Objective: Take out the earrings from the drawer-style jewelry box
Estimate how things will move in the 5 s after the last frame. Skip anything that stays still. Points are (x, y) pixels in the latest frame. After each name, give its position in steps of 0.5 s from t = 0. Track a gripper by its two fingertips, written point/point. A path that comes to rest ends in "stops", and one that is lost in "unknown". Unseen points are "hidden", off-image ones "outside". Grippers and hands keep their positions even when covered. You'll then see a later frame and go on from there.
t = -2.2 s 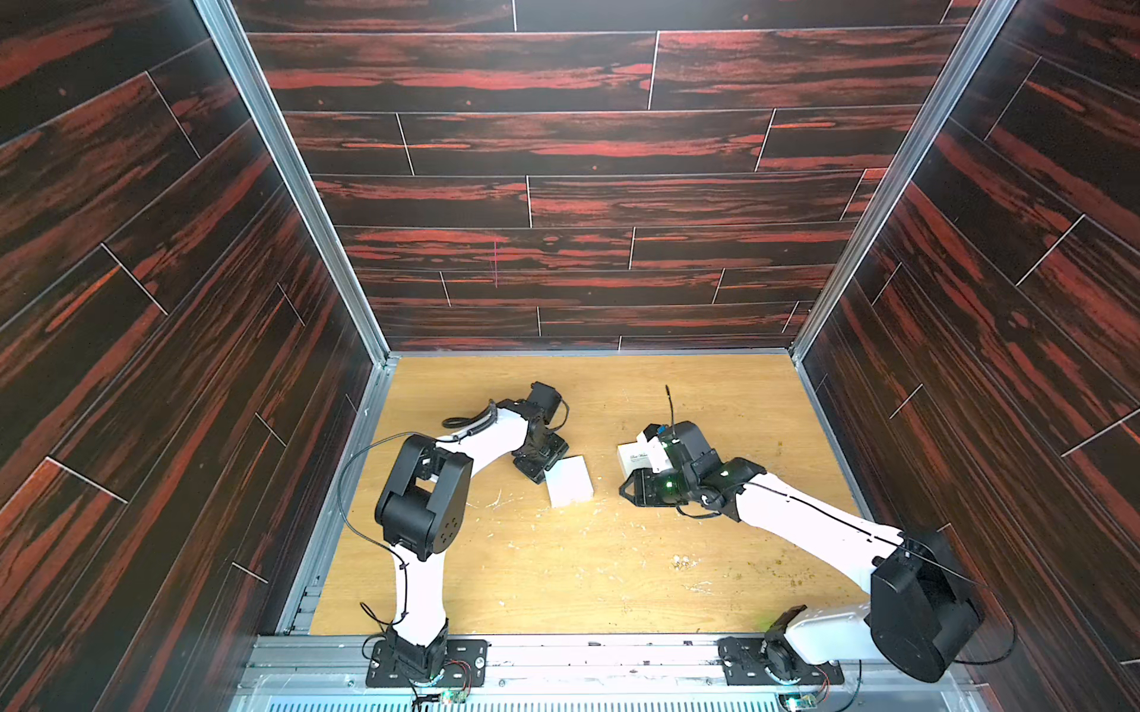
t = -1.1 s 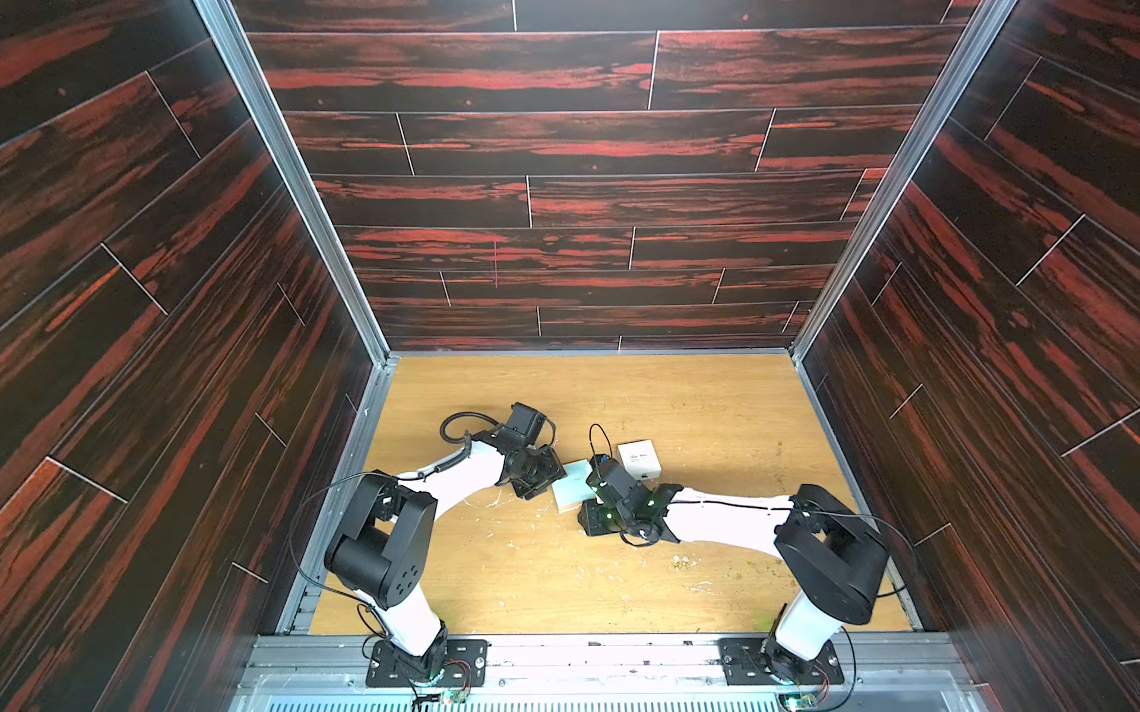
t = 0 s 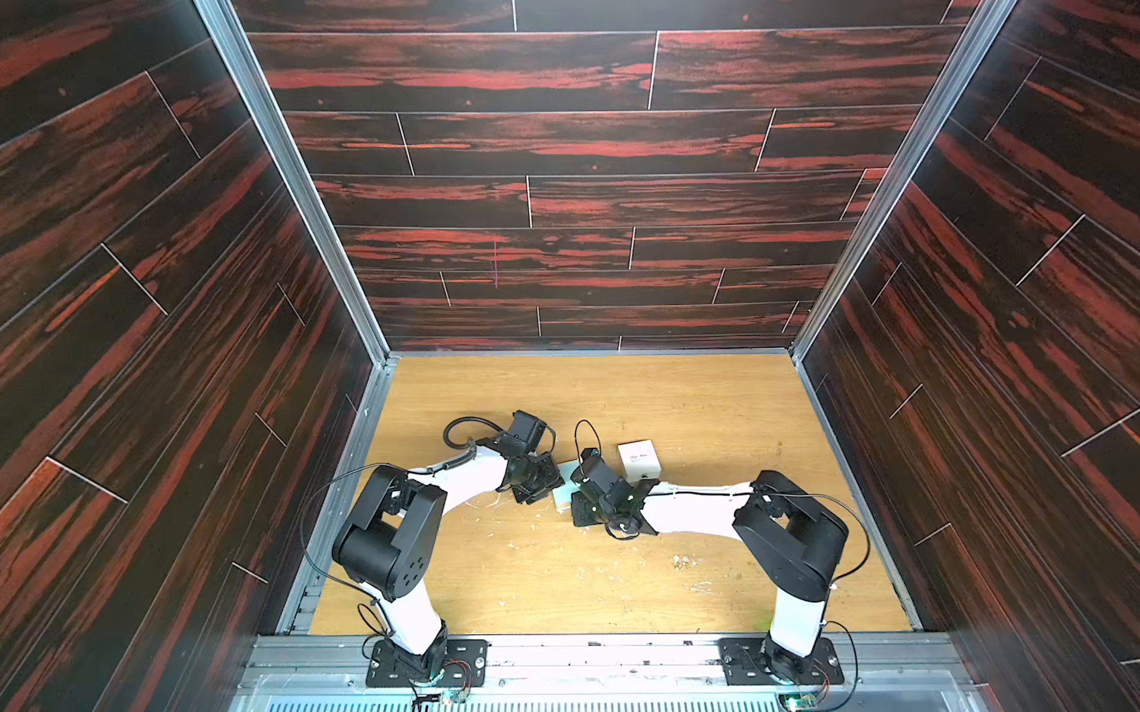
black-lined jewelry box drawer: hidden (572, 490) (575, 498) (577, 506) stops
robot's right gripper: (574, 507)/(583, 506) (576, 508)/(576, 507) (580, 523)/(580, 523) (582, 534)/(582, 534) (584, 540)/(584, 540) (580, 542)/(588, 542) (582, 516)/(596, 514) stops

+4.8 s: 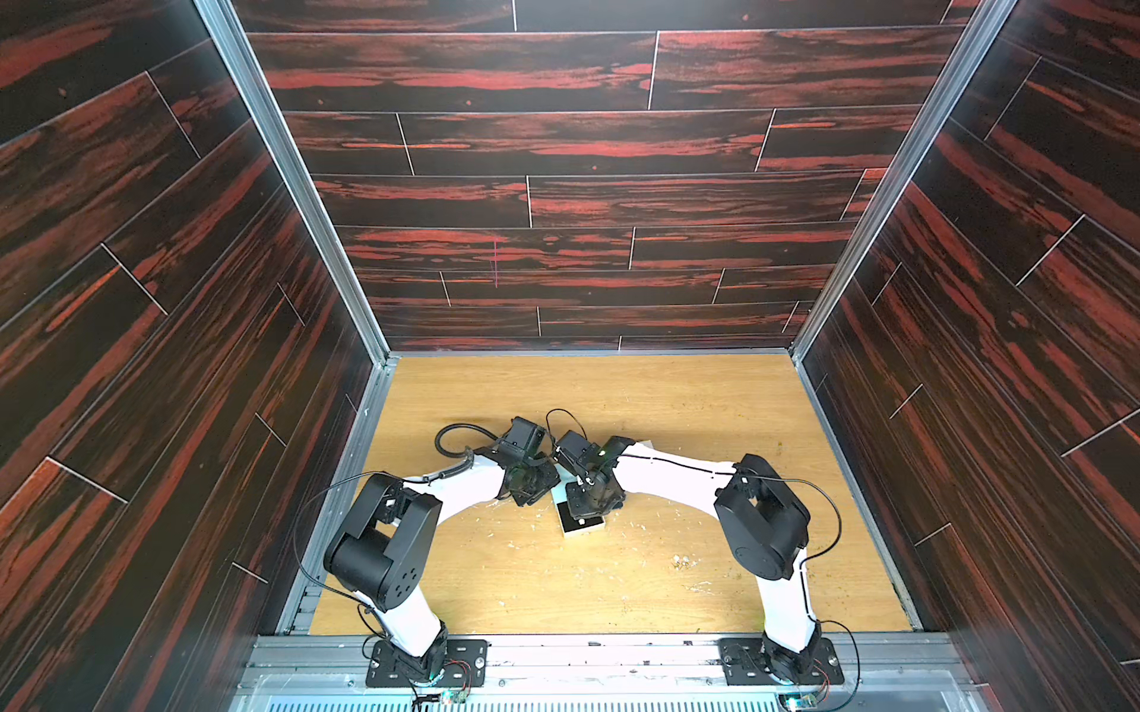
robot's right gripper: (583, 511)/(589, 510) (585, 513)/(590, 512) (586, 512)/(589, 512) (589, 509)/(591, 508) (610, 529)/(612, 529) (621, 563)/(623, 563) (616, 559)/(621, 558) (587, 518)/(593, 516) (572, 516)/(580, 512) stops

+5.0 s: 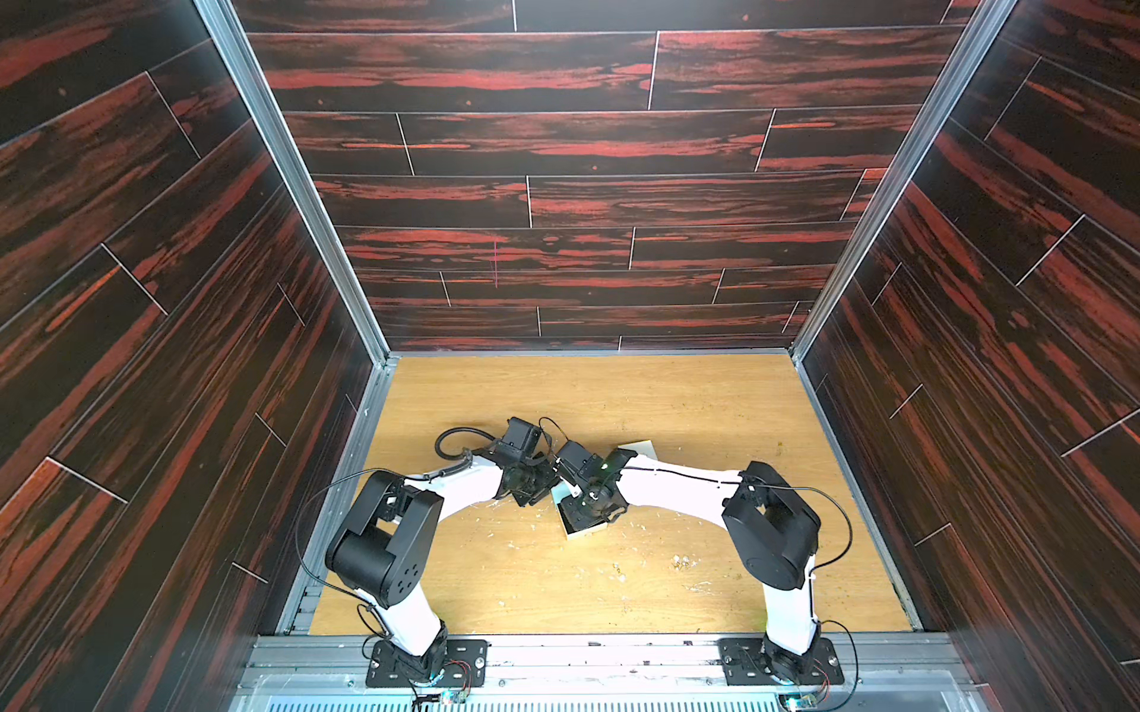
robot's right gripper: (575, 520)/(583, 515) (576, 519)/(582, 516) (576, 517)/(580, 515) (573, 515)/(576, 513) (571, 512)/(574, 510) (604, 565)/(607, 564) (602, 578)/(607, 576) (592, 564)/(603, 560) (597, 566)/(601, 564) (598, 575)/(608, 571) (595, 578)/(608, 575)

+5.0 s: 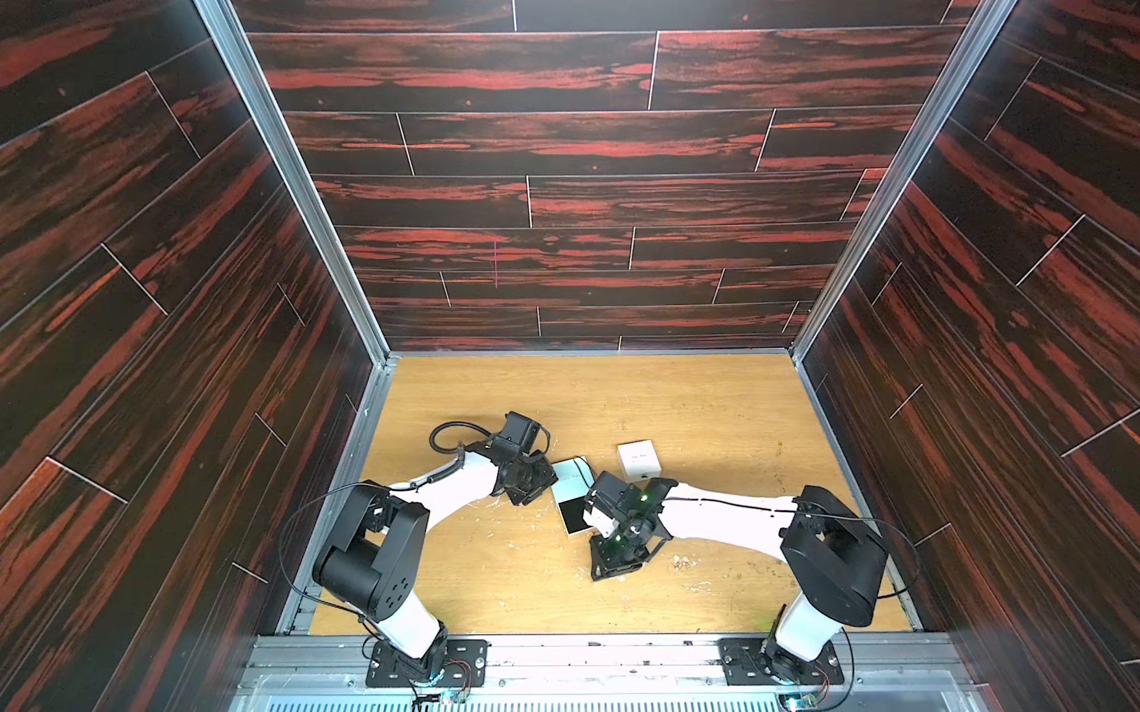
robot's left gripper: (542, 491)/(557, 479) (542, 491)/(556, 480) (540, 494)/(555, 482) (541, 513)/(555, 504) (546, 538)/(560, 530) (546, 537)/(560, 529) (546, 537)/(560, 529) (546, 535)/(560, 527) (529, 497)/(551, 480) (523, 461)/(539, 447) (543, 465)/(554, 455)
robot's right gripper: (594, 578)/(607, 575) (603, 577)/(606, 577) (598, 574)/(608, 572) (599, 562)/(613, 561) (607, 555)/(623, 555) (608, 551)/(630, 547) (608, 549)/(632, 541) (604, 539)/(629, 531) (613, 545)/(626, 541) (599, 542)/(609, 540) (590, 538)/(600, 536)

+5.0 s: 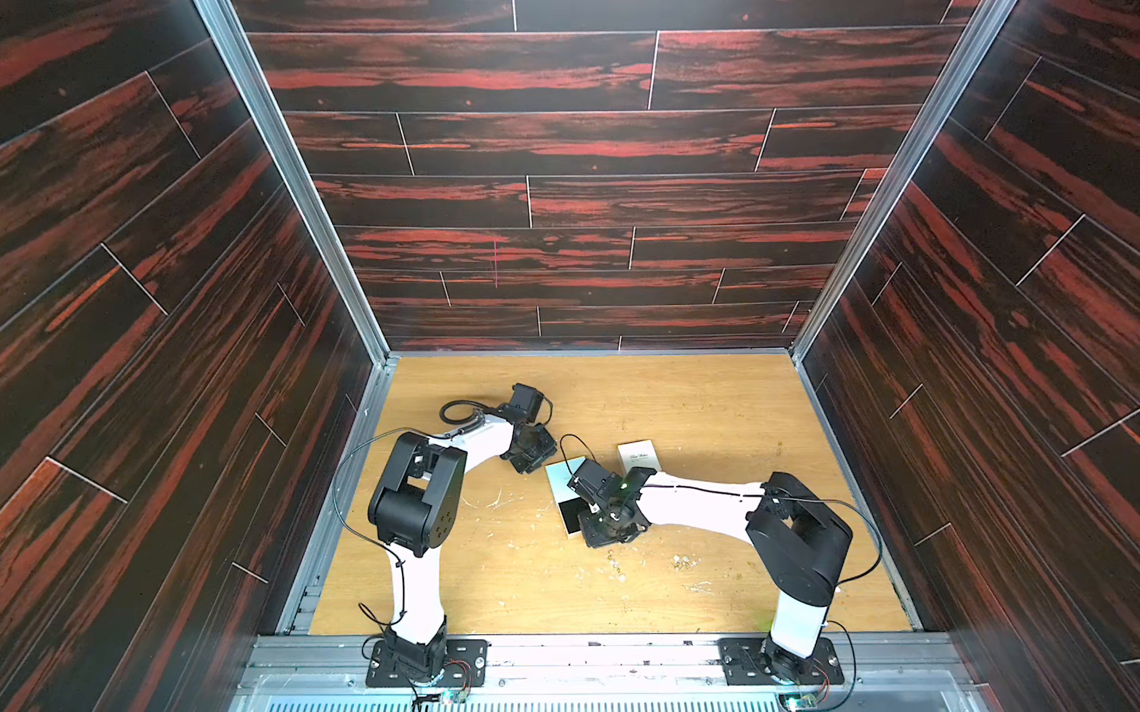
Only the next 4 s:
black-lined jewelry box drawer: (581, 514) (578, 505) (575, 490) (574, 482) hidden hidden hidden hidden hidden
robot's left gripper: (542, 464)/(554, 454) (547, 465)/(558, 455) (548, 465)/(560, 456) (549, 465)/(560, 456) (534, 459)/(556, 443) (478, 429)/(519, 405) (396, 478)/(442, 460) (388, 463)/(429, 446) (397, 457)/(439, 441)
robot's right gripper: (591, 539)/(600, 536) (585, 530)/(594, 528) (574, 508)/(582, 507) (570, 501)/(578, 499) (579, 487)/(600, 484) (677, 417)/(724, 426) (728, 454)/(774, 462) (741, 435)/(786, 442) (747, 437)/(791, 446)

